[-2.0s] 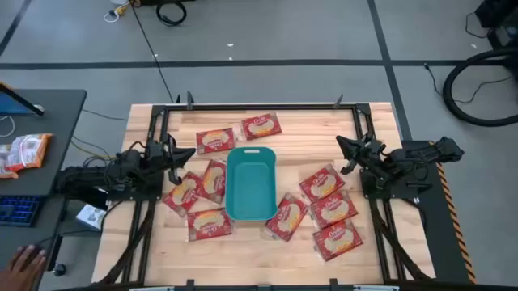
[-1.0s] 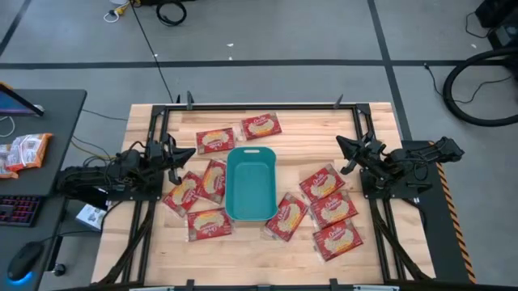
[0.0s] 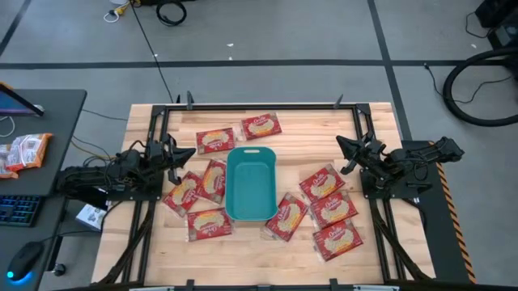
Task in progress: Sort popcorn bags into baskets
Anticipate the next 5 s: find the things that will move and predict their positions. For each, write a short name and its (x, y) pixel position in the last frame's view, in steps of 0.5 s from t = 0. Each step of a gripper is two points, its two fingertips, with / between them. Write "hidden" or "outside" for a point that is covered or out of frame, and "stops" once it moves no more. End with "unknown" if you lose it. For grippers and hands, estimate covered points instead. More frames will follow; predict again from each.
robot's left gripper: (196, 150)/(196, 150) (194, 147)/(194, 148) (196, 158)/(196, 159) (208, 173)/(208, 173) (205, 176)/(207, 179) (202, 195)/(204, 198) (199, 213)/(200, 218) (204, 208)/(205, 217) (205, 209)/(206, 218) (206, 213)/(206, 218) (202, 218)/(202, 218)
robot's right gripper: (336, 137)/(336, 136) (336, 137)/(336, 136) (336, 137)/(336, 136) (336, 137)/(337, 136) (325, 160)/(325, 159) (318, 162)/(318, 161) (316, 160)/(316, 159) (318, 154)/(318, 153) stops

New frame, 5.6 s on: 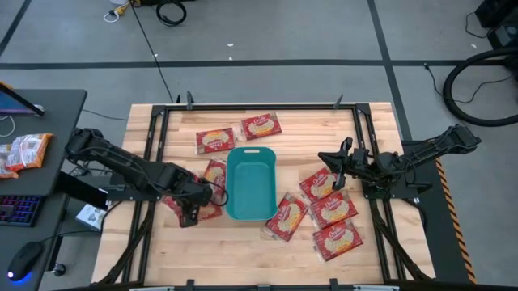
robot's left gripper: (195, 208)/(195, 208) (200, 201)/(201, 206) (194, 202)/(196, 211) (197, 203)/(199, 211) (198, 207)/(199, 214) (196, 225)/(198, 231) (205, 221)/(207, 231) (199, 218)/(200, 230) (196, 224)/(198, 234) (192, 220)/(194, 230) (190, 224)/(190, 225)

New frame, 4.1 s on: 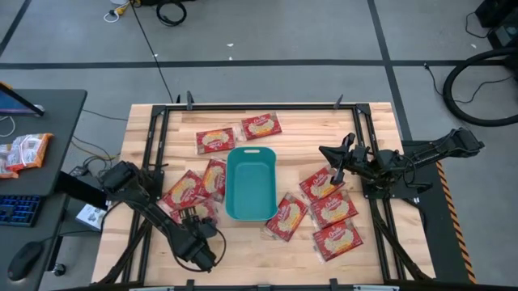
red popcorn bag: (194, 214) (192, 214) (188, 209) (193, 193) (219, 179) (241, 181) (248, 186) stops
robot's left gripper: (194, 223)/(197, 234) (192, 221)/(194, 229) (189, 223)/(189, 224) (189, 198)/(190, 198) (215, 170)/(214, 171) (233, 181)/(233, 181) (242, 181)/(241, 181) (244, 180)/(239, 181) (212, 172)/(211, 176) (187, 192)/(189, 195) (190, 192)/(195, 201)

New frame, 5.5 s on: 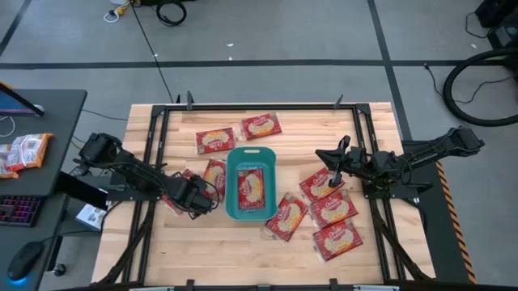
red popcorn bag: (183, 192) (183, 193) (182, 193) (179, 193) (181, 191) (198, 184) (229, 184) (248, 184) stops
robot's left gripper: (186, 193)/(191, 200) (189, 196)/(193, 202) (189, 194)/(193, 201) (188, 198)/(188, 199) (189, 199)/(189, 200) (203, 176)/(203, 176) (236, 189)/(236, 189) (238, 185)/(238, 185) (243, 183)/(239, 182) (233, 167)/(229, 170) (217, 153)/(216, 157)

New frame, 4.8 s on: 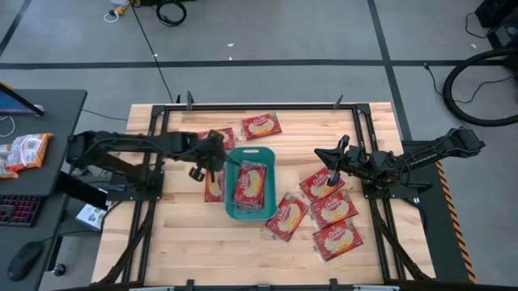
red popcorn bag: (215, 141) (215, 141) (215, 141) (217, 139) (212, 141) (208, 132) (234, 147) (244, 161) (249, 174) (253, 188) (253, 188)
robot's left gripper: (219, 156)/(217, 160) (217, 147)/(216, 152) (218, 142)/(219, 153) (218, 144)/(218, 152) (214, 148)/(214, 149) (207, 139)/(208, 140) (230, 147)/(229, 148) (239, 182)/(238, 183) (244, 182)/(240, 184) (229, 174)/(228, 177) (212, 180)/(212, 182)
robot's right gripper: (314, 150)/(315, 149) (314, 150)/(315, 149) (315, 150)/(315, 149) (314, 150)/(315, 149) (314, 151)/(314, 150) (314, 151)/(314, 150) (314, 151)/(314, 150) (314, 151)/(314, 150) (313, 152)/(313, 151) (298, 168)/(298, 168) (294, 172)/(294, 171)

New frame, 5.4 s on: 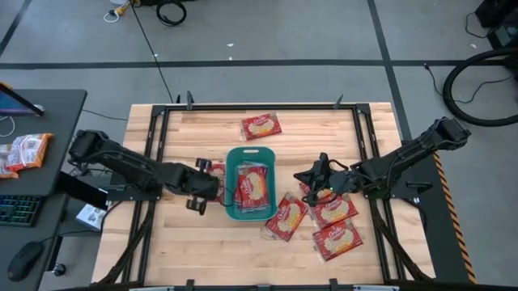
robot's left gripper: (209, 182)/(207, 187) (204, 182)/(202, 185) (205, 191)/(204, 193) (207, 202)/(203, 208) (207, 196)/(201, 202) (211, 196)/(206, 200) (206, 201)/(206, 201) (204, 200)/(204, 200) (204, 192)/(204, 192) (202, 187)/(202, 187) (205, 186)/(205, 186)

